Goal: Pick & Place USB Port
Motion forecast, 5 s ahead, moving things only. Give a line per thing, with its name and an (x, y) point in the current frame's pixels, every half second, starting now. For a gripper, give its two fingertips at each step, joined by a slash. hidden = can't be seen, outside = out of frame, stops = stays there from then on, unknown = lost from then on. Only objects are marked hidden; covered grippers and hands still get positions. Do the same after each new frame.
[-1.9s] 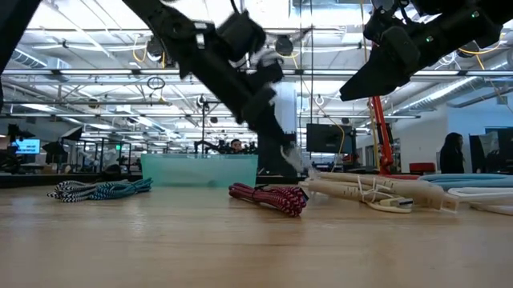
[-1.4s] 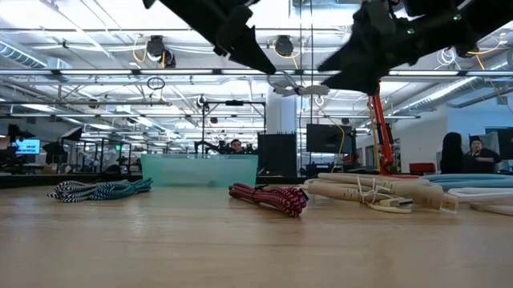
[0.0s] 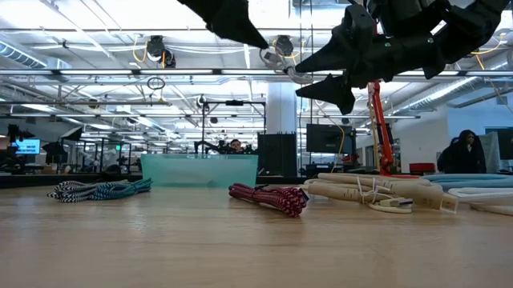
small white bundled cable: (285, 66) (288, 57) (283, 26) (285, 2) (285, 1) (285, 1) (285, 1) (275, 5) (184, 13) hidden hidden
robot's left gripper: (267, 43)/(267, 43) (268, 36)/(269, 36) outside outside outside outside outside outside (187, 14)/(187, 13) (28, 49)/(30, 48) outside
robot's right gripper: (293, 65)/(295, 89) (294, 73)/(294, 79) (287, 27)/(287, 28) outside outside outside outside outside/(276, 5) (283, 30)/(283, 51) (285, 58)/(290, 70) (285, 71)/(293, 80)

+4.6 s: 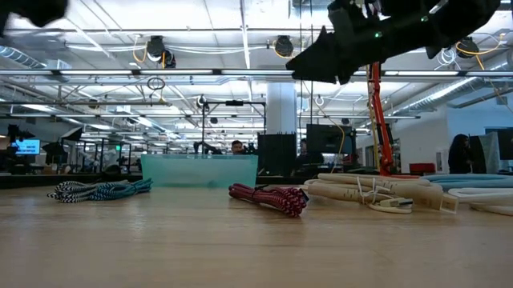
robot's left gripper: outside outside outside outside outside outside outside outside (151, 57)/(157, 51) (184, 96)/(186, 94) (203, 131)/(201, 132)
robot's right gripper: (285, 64)/(291, 74) (285, 71)/(293, 80) (289, 67)/(296, 80) (302, 74)/(306, 90) (313, 40)/(309, 64) (314, 39)/(310, 63) (314, 39)/(310, 63) (319, 33)/(312, 57) (322, 52)/(318, 77) (311, 84)/(317, 99) (313, 108)/(319, 121)

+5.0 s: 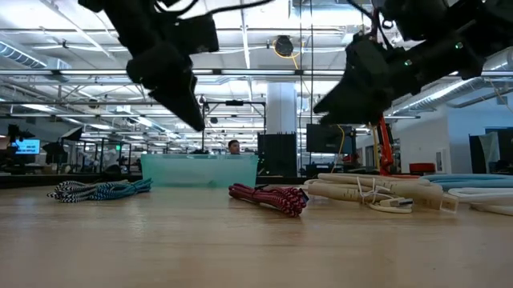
thick beige coiled cable: (378, 190) (378, 190) (378, 189) (376, 186) (323, 118) (278, 47) (326, 10) hidden hidden hidden hidden
robot's left gripper: (203, 131)/(201, 132) (179, 151)/(176, 157) (180, 134)/(179, 139) (171, 133)/(169, 138) (165, 128)/(166, 134) (144, 83)/(150, 88) (169, 16)/(162, 13) outside outside outside outside
robot's right gripper: (313, 108)/(319, 121) (337, 90)/(332, 115) (349, 156)/(348, 165) (361, 204)/(360, 205) (301, 105)/(302, 108) (270, 4)/(269, 8) outside outside outside outside outside

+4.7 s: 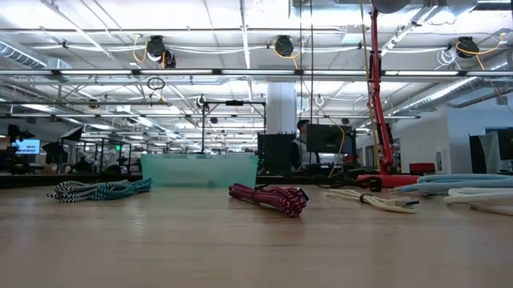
thick beige coiled cable: hidden hidden hidden hidden (280, 5) (230, 14) hidden hidden hidden hidden hidden
robot's left gripper: outside outside outside outside outside outside (214, 17)/(213, 20) outside outside outside outside
robot's right gripper: outside outside outside outside outside outside outside/(289, 27) outside/(295, 23) outside/(295, 26) outside/(305, 22) outside

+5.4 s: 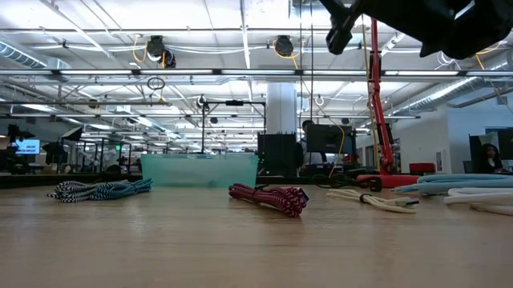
thick beige coiled cable: hidden hidden (270, 10) (289, 32) (289, 35) (289, 34) (289, 33) (289, 23) (289, 13) stops
robot's left gripper: outside outside outside outside (225, 32)/(235, 23) (216, 52)/(220, 45) (236, 24)/(232, 6) (244, 57)/(244, 18) (250, 45)/(247, 5) (250, 35)/outside (238, 4)/outside
robot's right gripper: outside outside (301, 2)/(299, 8) (314, 23)/(313, 28) (314, 26)/(314, 31) (314, 23)/(314, 28) (315, 24)/(315, 29) (318, 6)/(317, 12) stops

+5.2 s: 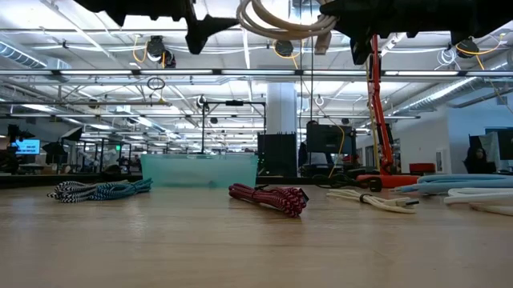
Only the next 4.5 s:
thick beige coiled cable: (289, 12) (289, 13) (289, 24) (287, 20) (275, 32) (239, 76) (210, 129) (217, 155) (217, 159) (217, 162)
robot's left gripper: (239, 21)/outside (248, 15)/outside (264, 29)/outside (268, 6)/outside (257, 31)/(258, 30) (221, 78)/(222, 77) (202, 124)/(202, 123) (207, 150)/(207, 149) (203, 155)/(203, 154) (202, 152)/(203, 151)
robot's right gripper: (318, 3)/(317, 9) (317, 4)/(316, 10) (316, 16)/(315, 21) (316, 18)/(316, 23) outside/(318, 1) outside/(319, 21) stops

